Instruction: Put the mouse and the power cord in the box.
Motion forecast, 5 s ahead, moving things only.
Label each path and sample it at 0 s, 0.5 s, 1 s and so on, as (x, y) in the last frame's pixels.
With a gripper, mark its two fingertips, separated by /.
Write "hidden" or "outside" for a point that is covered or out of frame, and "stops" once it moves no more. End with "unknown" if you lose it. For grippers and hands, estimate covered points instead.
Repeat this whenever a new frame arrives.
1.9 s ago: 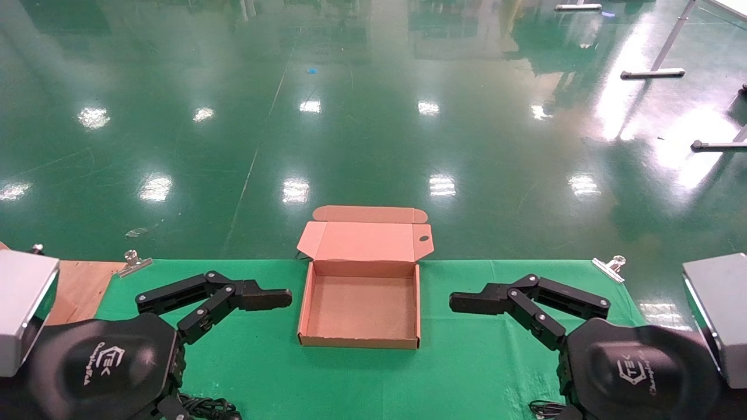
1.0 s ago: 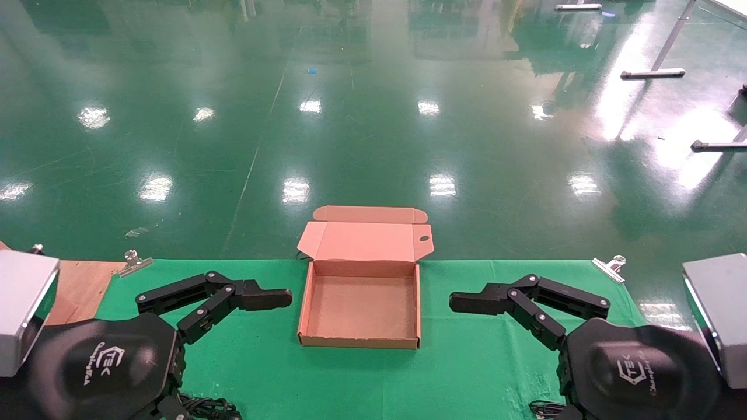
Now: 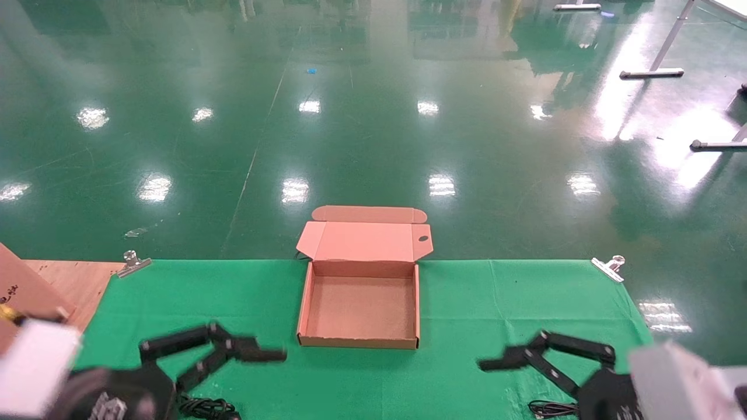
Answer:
black bundled power cord: (194, 408) (194, 408) (194, 408) (194, 408) (194, 408) (194, 408) (193, 410) (190, 407) (197, 340) (254, 258) (307, 236)
black wired mouse: (574, 404) (574, 404) (574, 404) (574, 404) (574, 404) (574, 404) (575, 405) (575, 404) (541, 330) (447, 258) (410, 229)
robot's left gripper: outside/(275, 371) outside/(242, 404) outside/(221, 388) outside/(209, 384) outside/(199, 385) outside/(193, 387) outside/(192, 400) (184, 414)/(189, 403) (190, 346)/(194, 336) (253, 251)/(255, 241) (299, 237)/(301, 228)
robot's right gripper: outside/(494, 401) outside/(555, 410) outside/(566, 374) outside/(552, 385) outside/(555, 387) outside/(554, 395) outside/(561, 408) (565, 417)/(562, 409) (527, 341)/(525, 337) (430, 250)/(428, 246) (401, 224)/(399, 220)

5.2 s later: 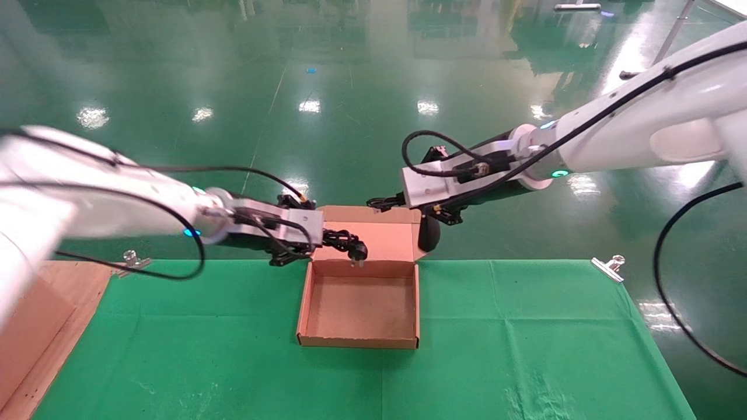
black bundled power cord: (320, 240) (356, 258) (362, 290) (362, 297) (361, 298) (360, 300) stops
black wired mouse: (418, 223) (441, 235) (456, 252) (439, 263) (411, 268) (383, 273) (330, 274) (369, 292) (372, 296) stops
robot's left gripper: (315, 237)/(316, 229) (351, 262)/(351, 253) (351, 299)/(351, 291) (353, 299)/(353, 290) (345, 288)/(343, 269) (291, 269)/(281, 236) (227, 290)/(212, 251) (212, 306)/(196, 267) (212, 306)/(196, 268) (218, 306)/(201, 268) (254, 307)/(235, 267)
robot's right gripper: (407, 222)/(406, 218) (433, 234)/(432, 230) (443, 247)/(442, 244) (441, 251)/(440, 247) (417, 253)/(416, 249) (368, 260)/(367, 257) (327, 268)/(326, 265) (354, 292)/(353, 289) (366, 300)/(365, 297) (366, 309)/(362, 297) (355, 349)/(355, 316)

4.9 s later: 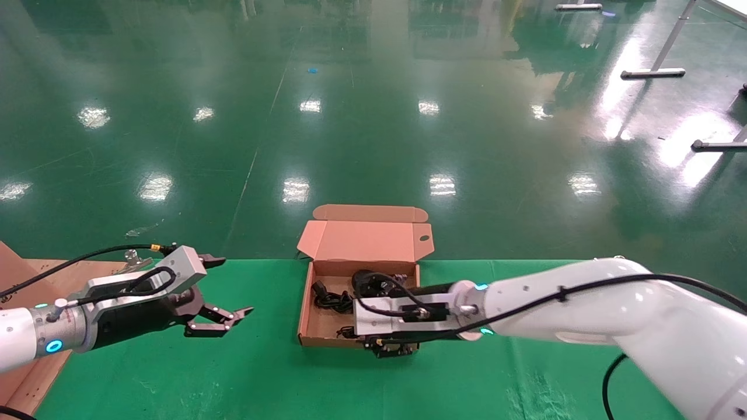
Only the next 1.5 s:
robot's left gripper: (246, 307)/(227, 268) (280, 307)/(260, 263) (297, 321)/(280, 264) (288, 379)/(283, 291)
robot's right gripper: (357, 341)/(355, 314) (351, 366)/(359, 316) (371, 371)/(386, 308) (429, 409)/(436, 318)

